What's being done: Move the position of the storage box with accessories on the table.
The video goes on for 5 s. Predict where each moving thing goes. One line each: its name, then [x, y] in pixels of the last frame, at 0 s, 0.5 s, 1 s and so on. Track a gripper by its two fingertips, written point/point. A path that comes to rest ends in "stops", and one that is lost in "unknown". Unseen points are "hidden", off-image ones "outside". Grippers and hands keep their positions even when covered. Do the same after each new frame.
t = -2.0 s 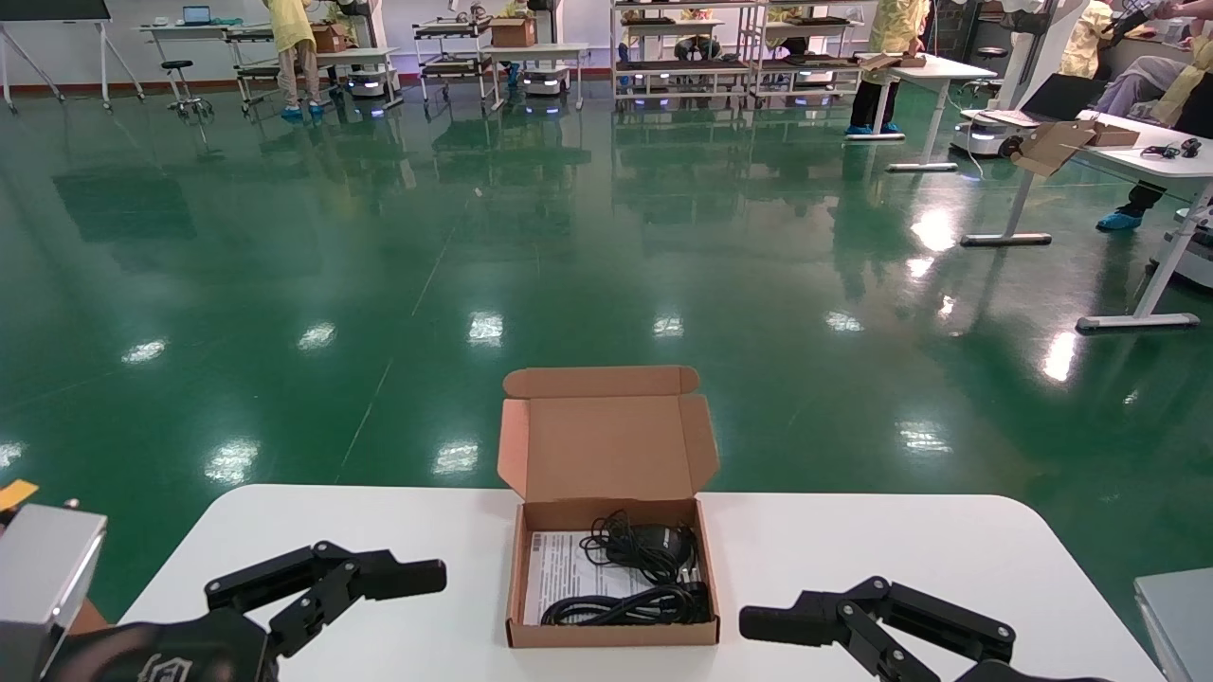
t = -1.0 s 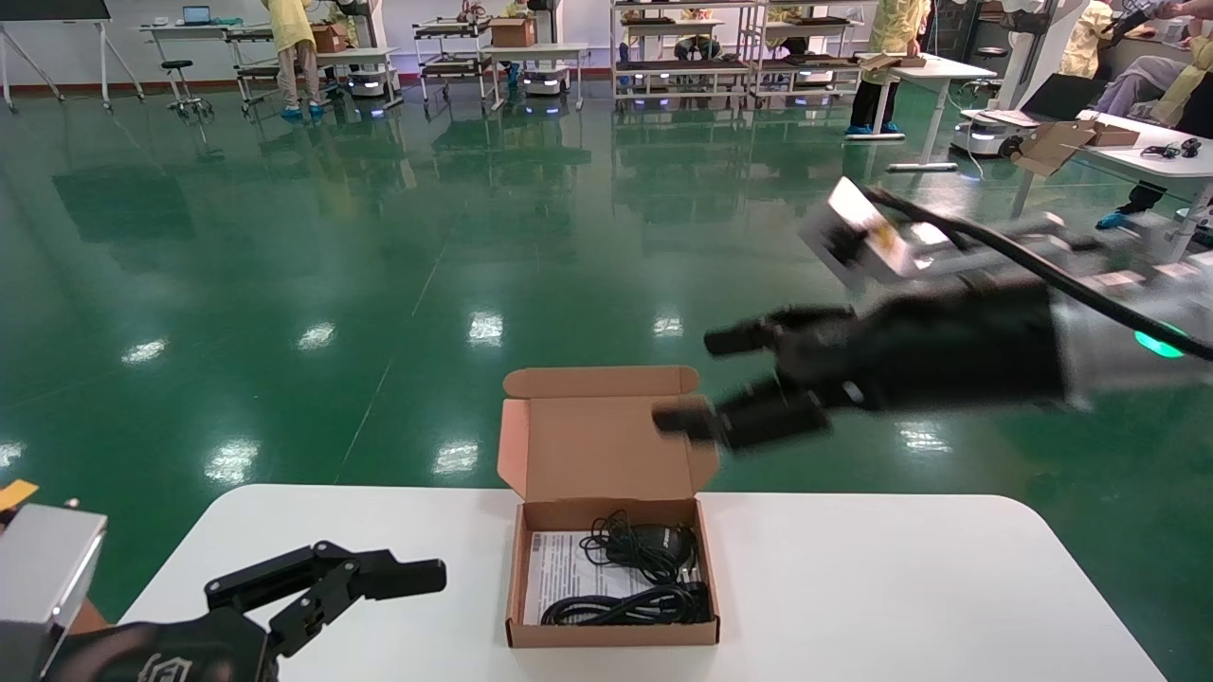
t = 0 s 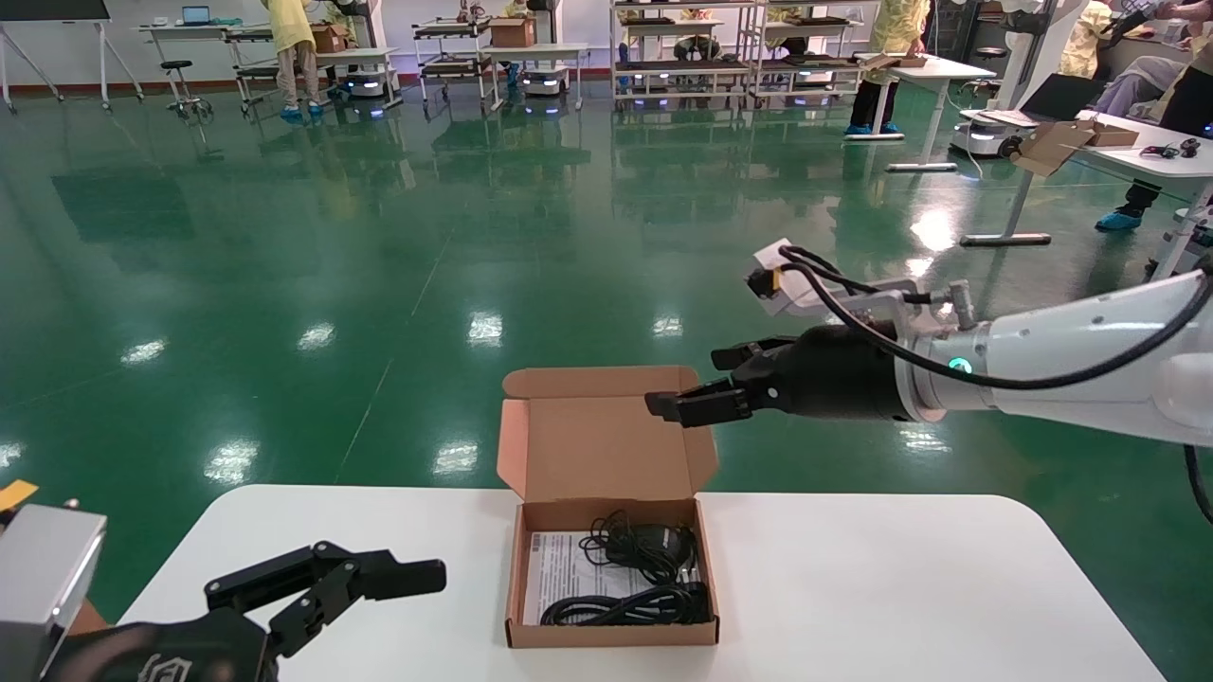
open cardboard box with accessories: [610, 519] [610, 519] [610, 519] [610, 519] [610, 519] [610, 519] [610, 519] [610, 519] [612, 520] [608, 525] [627, 487]
robot's right gripper: [656, 424]/[704, 387] [677, 511]/[722, 470] [692, 541]/[740, 509] [697, 535]/[755, 537] [689, 579]/[748, 579] [695, 606]/[755, 607] [687, 593]/[747, 591] [685, 588]/[737, 585] [708, 601]/[738, 599] [726, 604]/[735, 604] [745, 555]/[748, 555]

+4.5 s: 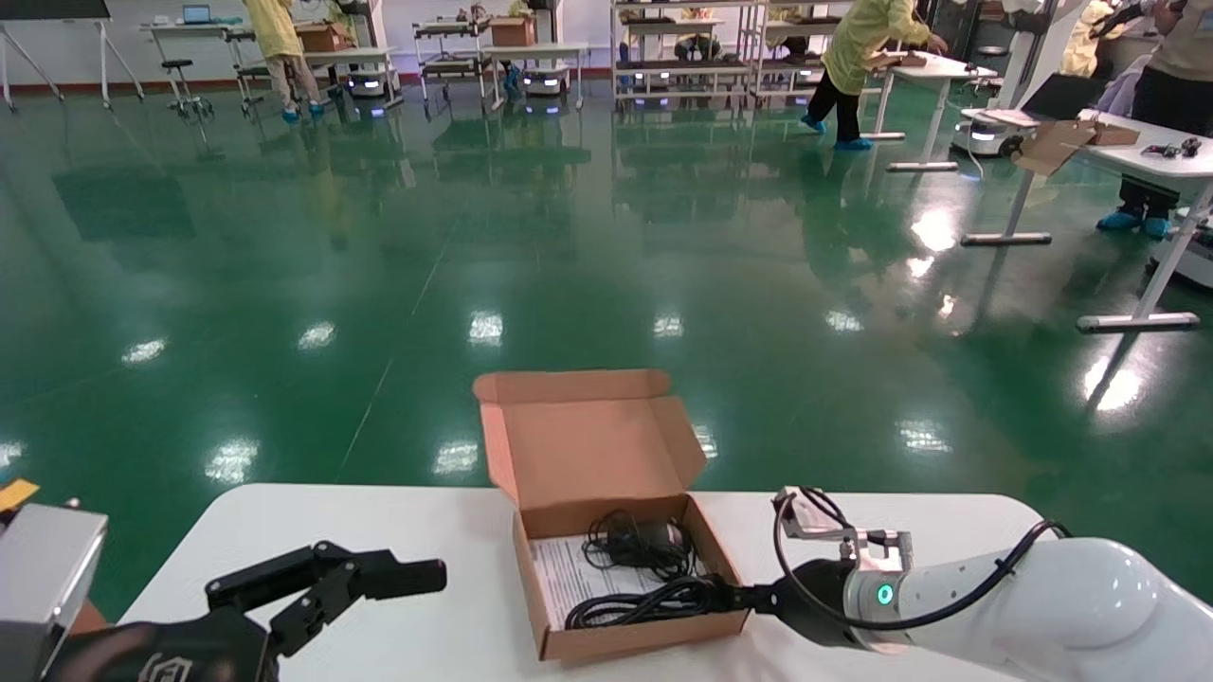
open cardboard box with accessories: [608, 525] [627, 487] [641, 375] [757, 386] [873, 397] [991, 424] [1040, 467] [1000, 491] [988, 507] stops
robot's right gripper: [726, 604]/[735, 604] [745, 555]/[748, 555] [789, 460]/[792, 459] [932, 401]/[936, 401] [1078, 436]/[1083, 436] [1152, 506]/[1157, 506] [1199, 562]/[1205, 562] [1155, 581]/[1160, 581] [1149, 601]/[1155, 602] stops

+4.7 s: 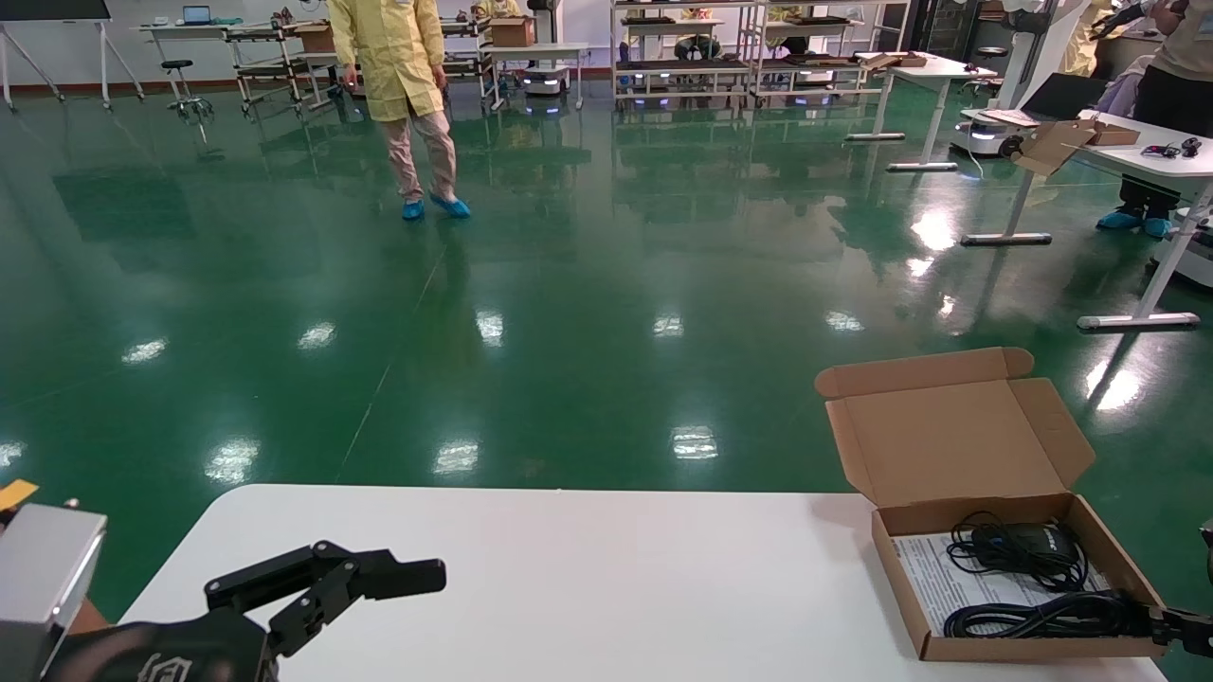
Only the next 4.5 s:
robot's right gripper: [1149, 609]/[1154, 610] [1151, 607]/[1156, 607] [1147, 604]/[1160, 605] [1114, 563]/[1155, 566] [1071, 523]/[1141, 532] [1043, 520]/[1119, 527] [937, 502]/[996, 494] [851, 513]/[896, 482] [788, 605]/[816, 521] outside/[763, 675]

